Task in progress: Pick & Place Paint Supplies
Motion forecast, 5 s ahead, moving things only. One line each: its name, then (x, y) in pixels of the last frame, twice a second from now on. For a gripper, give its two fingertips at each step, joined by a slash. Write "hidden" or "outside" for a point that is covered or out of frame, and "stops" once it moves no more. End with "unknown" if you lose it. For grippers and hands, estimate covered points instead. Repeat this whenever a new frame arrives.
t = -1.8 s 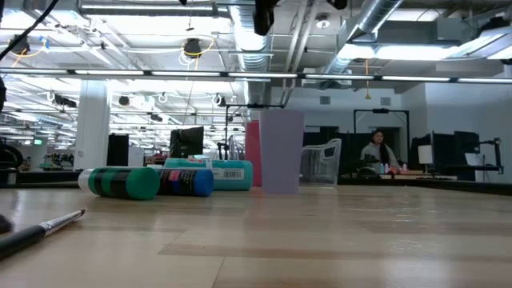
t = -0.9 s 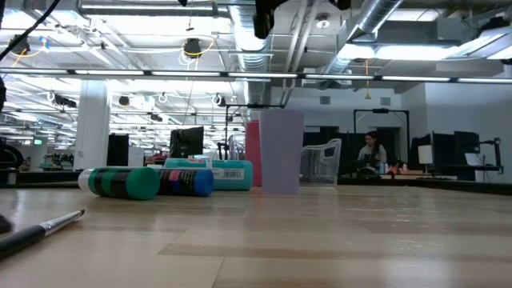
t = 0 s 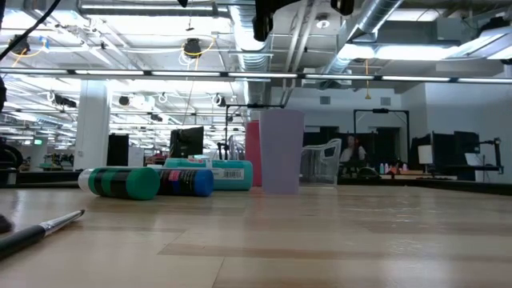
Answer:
white paint bottle: hidden hidden (320, 14) (316, 36) (313, 58) (297, 94) (290, 126) hidden hidden hidden hidden
robot's left gripper: outside outside (290, 21)/outside (261, 15)/outside (245, 19)/outside (240, 38)/(245, 15) (237, 30)/(242, 5) stops
robot's right gripper: outside outside outside/(319, 8) (321, 11)/(329, 26) (303, 44)/(314, 53) (286, 80)/(298, 84) (277, 105)/(289, 107) (274, 115)/(287, 116) (276, 124)/(289, 125) (275, 129)/(288, 132) (272, 129)/(290, 132)

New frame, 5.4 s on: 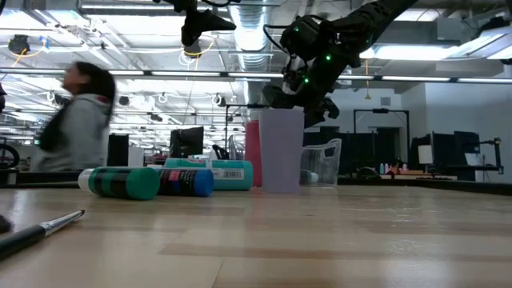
robot's right gripper: (273, 130)/(291, 132) (276, 131)/(295, 133) (280, 124)/(298, 126) (311, 82)/(324, 92) (320, 111)/(323, 115) (312, 134)/(311, 135) (312, 137)/(312, 137) (299, 135)/(299, 134) (306, 150)/(305, 149) (306, 156)/(303, 153) (305, 163)/(302, 159)

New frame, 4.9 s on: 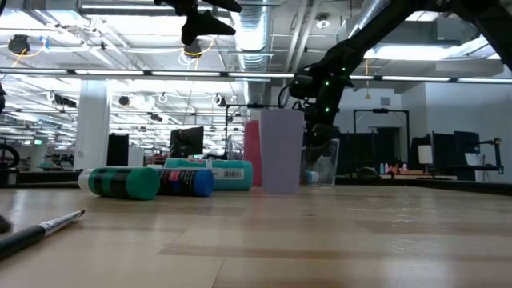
robot's right gripper: (308, 166)/(305, 162) (307, 161)/(304, 156) (304, 161)/(300, 156) (305, 162)/(301, 158) (302, 161)/(299, 157) (301, 161)/(301, 157) (302, 171)/(303, 168) (296, 172)/(297, 169) (306, 175)/(306, 173) stops

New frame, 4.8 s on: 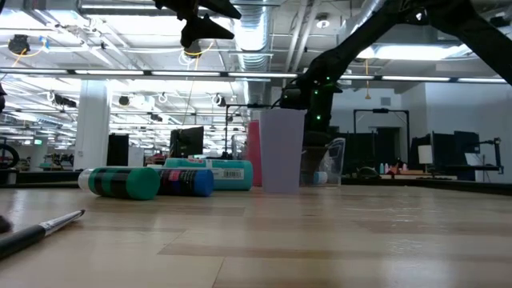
blue paint bottle with white cap: (308, 177) (307, 177) (307, 177) (309, 177) (309, 177) (307, 177) (307, 177) (311, 173) (318, 171) (313, 154) (310, 145)
robot's right gripper: (310, 176)/(310, 175) (305, 176)/(305, 175) (305, 176)/(306, 175) (310, 180)/(309, 179) (309, 184)/(309, 183) (307, 185)/(307, 184) (309, 184)/(309, 183) (310, 175)/(310, 174) (318, 174)/(319, 174) (309, 155)/(310, 156) (314, 147)/(315, 148)

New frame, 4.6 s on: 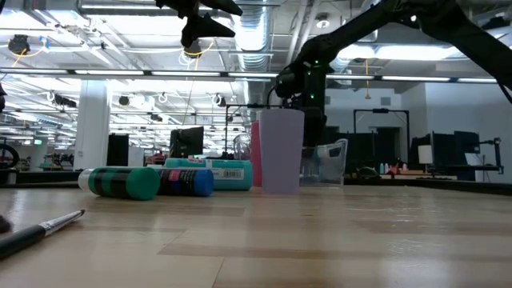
blue paint bottle with white cap: (312, 152) (309, 144) (307, 137) (293, 116) (273, 91) (255, 70) (239, 46) (235, 41) stops
robot's left gripper: (236, 35)/(242, 15) (235, 40)/(242, 23) (238, 91)/(247, 74) (236, 82)/(243, 65) (237, 76)/(243, 60) (226, 83)/(228, 63) (230, 57)/(229, 38) (233, 54)/(232, 34) (234, 52)/(233, 32) (241, 51)/(241, 32) (241, 45)/(241, 38)
robot's right gripper: (309, 153)/(310, 153) (314, 147)/(316, 148) (313, 144)/(314, 144) (293, 116)/(296, 117) (275, 92)/(278, 95) (256, 69)/(259, 76) (239, 40)/(241, 50) (235, 35)/(237, 45) stops

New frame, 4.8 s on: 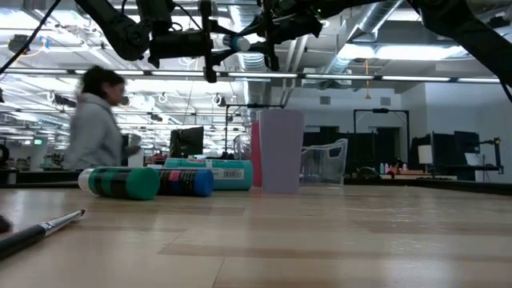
blue paint bottle with white cap: (236, 42) (235, 42) (234, 41) (234, 40) (243, 52) (250, 47) (251, 46) (252, 45) (252, 46) stops
robot's left gripper: (241, 48)/(241, 35) (241, 45)/(241, 36) (242, 44)/(241, 36) (242, 44)/(241, 36) (250, 59)/(248, 52) (259, 55)/(256, 49) (259, 52)/(257, 46) (260, 50)/(258, 44) (259, 53)/(256, 46) stops
robot's right gripper: (236, 37)/(238, 47) (240, 24)/(242, 43) (265, 15)/(263, 16) (253, 40)/(250, 32) (257, 38)/(253, 30) (263, 45)/(257, 37) (255, 44)/(251, 36) (260, 49)/(258, 42) (255, 50)/(257, 46) (250, 51)/(260, 52) (253, 24)/(265, 30)

